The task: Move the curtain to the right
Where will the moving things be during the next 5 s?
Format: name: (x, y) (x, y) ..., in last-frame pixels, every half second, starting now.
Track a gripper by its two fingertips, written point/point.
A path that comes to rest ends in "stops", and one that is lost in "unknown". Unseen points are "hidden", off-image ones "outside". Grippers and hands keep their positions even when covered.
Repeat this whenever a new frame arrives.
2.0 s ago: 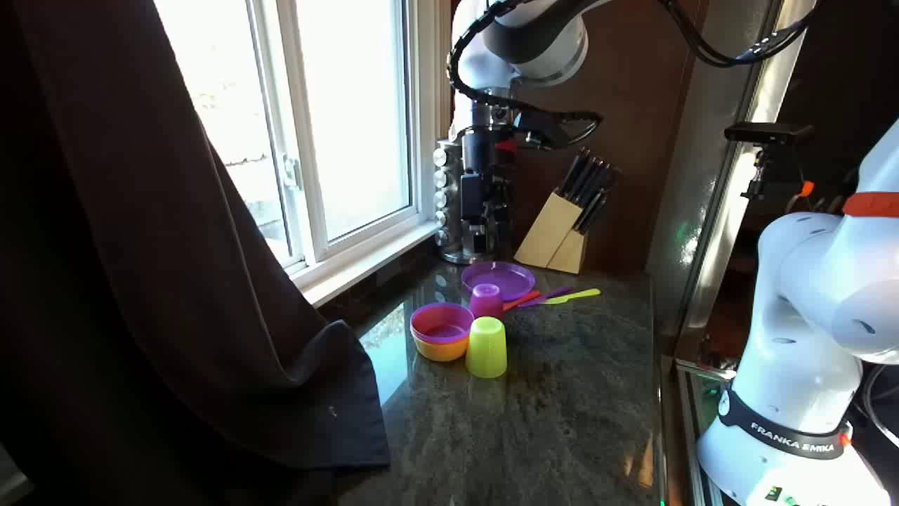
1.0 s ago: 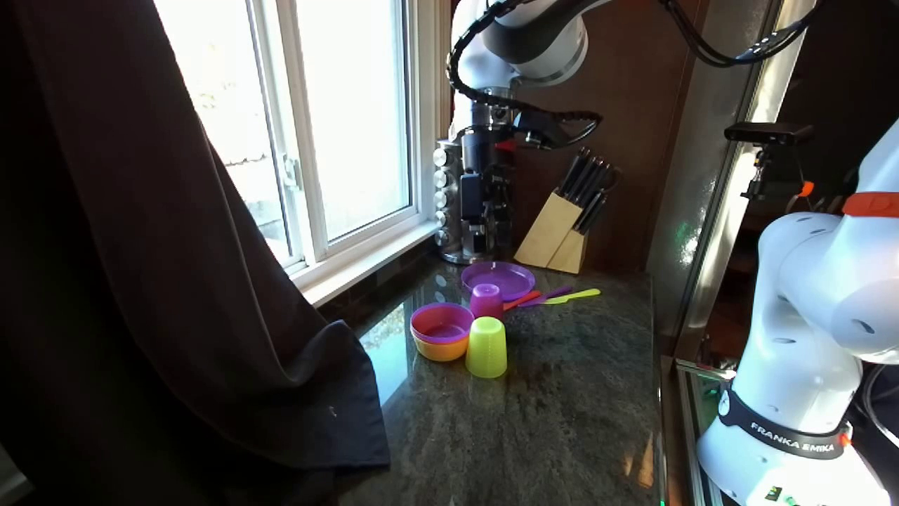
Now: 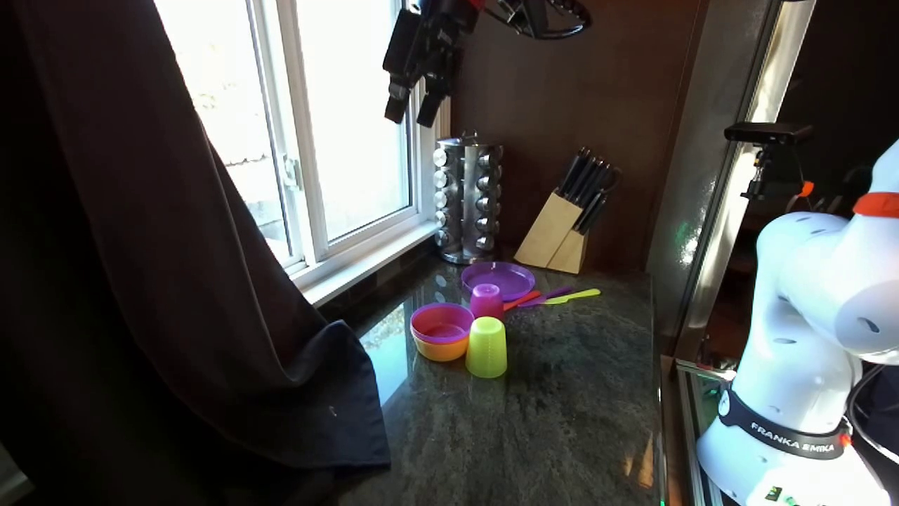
dark curtain: (152, 285) (152, 285) (152, 285) (152, 285) (152, 285) (152, 285) (151, 286) (154, 283) (176, 263) (192, 249) (203, 241)
gripper: (421, 124)/(393, 121) (349, 14)/(303, 1) (341, 1)/outside outside outside outside outside outside outside outside outside

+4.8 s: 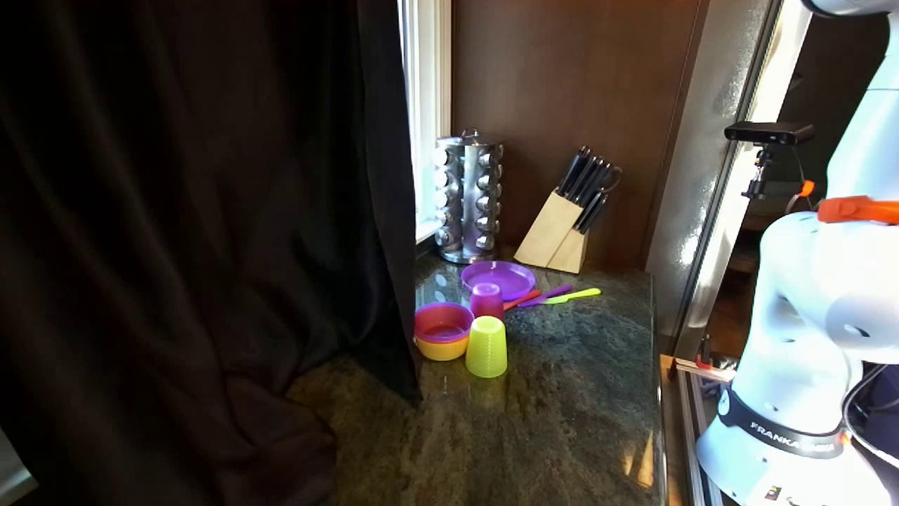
dark curtain: (198, 243) (211, 237) (211, 237) (224, 226) (262, 197) (289, 185) (294, 184) (297, 184) (308, 183) (301, 183) (294, 185)

